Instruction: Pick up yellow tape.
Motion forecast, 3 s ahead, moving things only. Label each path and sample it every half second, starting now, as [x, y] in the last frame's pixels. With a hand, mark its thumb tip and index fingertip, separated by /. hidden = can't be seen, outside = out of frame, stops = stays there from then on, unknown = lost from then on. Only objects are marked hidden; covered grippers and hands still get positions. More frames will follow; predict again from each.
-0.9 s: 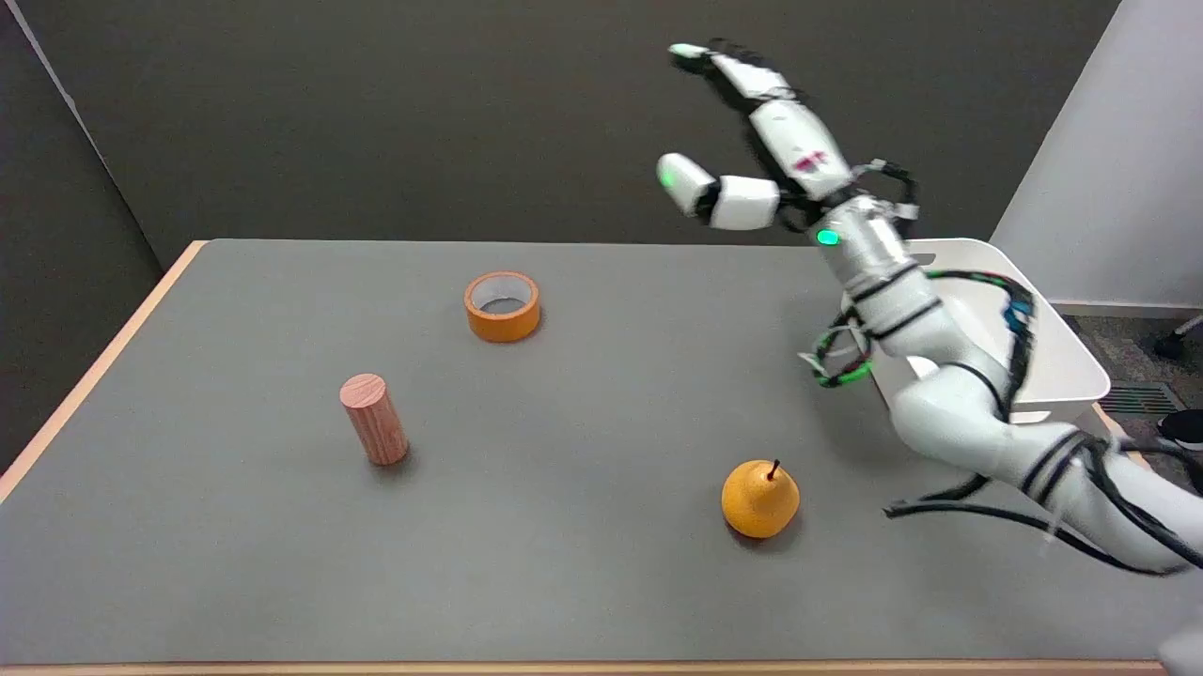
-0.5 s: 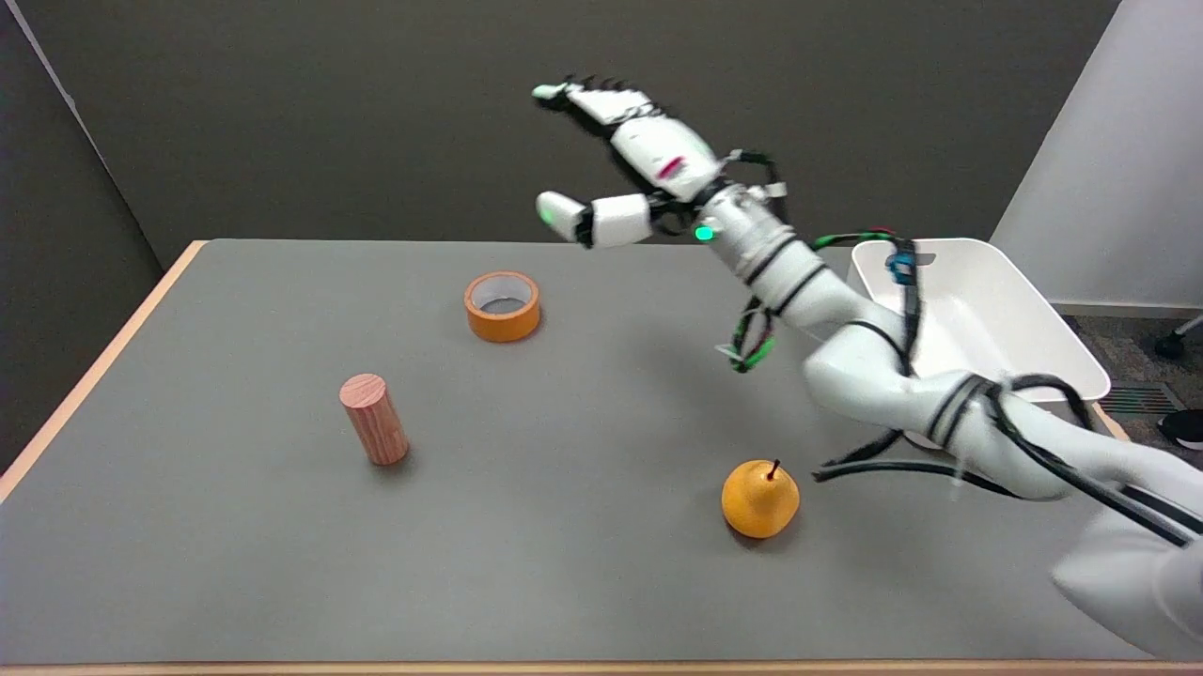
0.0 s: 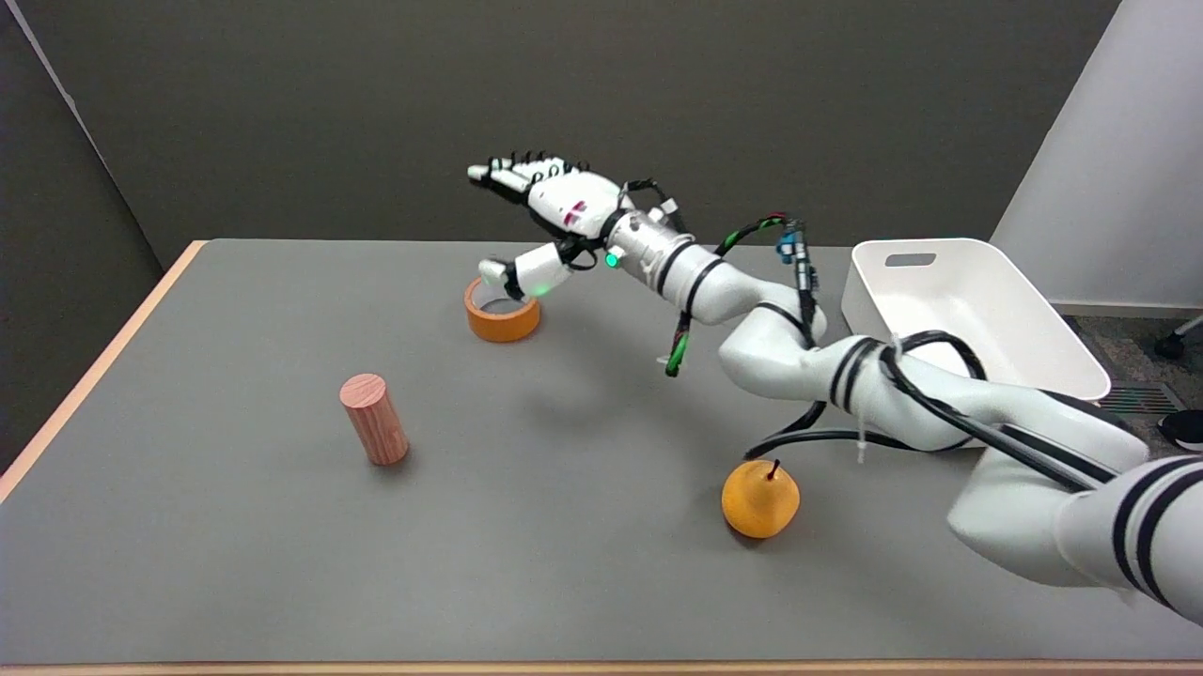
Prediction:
orange-yellow tape roll: [502, 306] [502, 306] [502, 306] [502, 306] [503, 306] [524, 305] [539, 304]
white robot hand: [483, 269]/[470, 173] [479, 306]/[469, 217] [494, 335]/[474, 259] [518, 350]/[497, 288] [530, 350]/[515, 299] [534, 340]/[524, 295] [536, 332]/[528, 291]

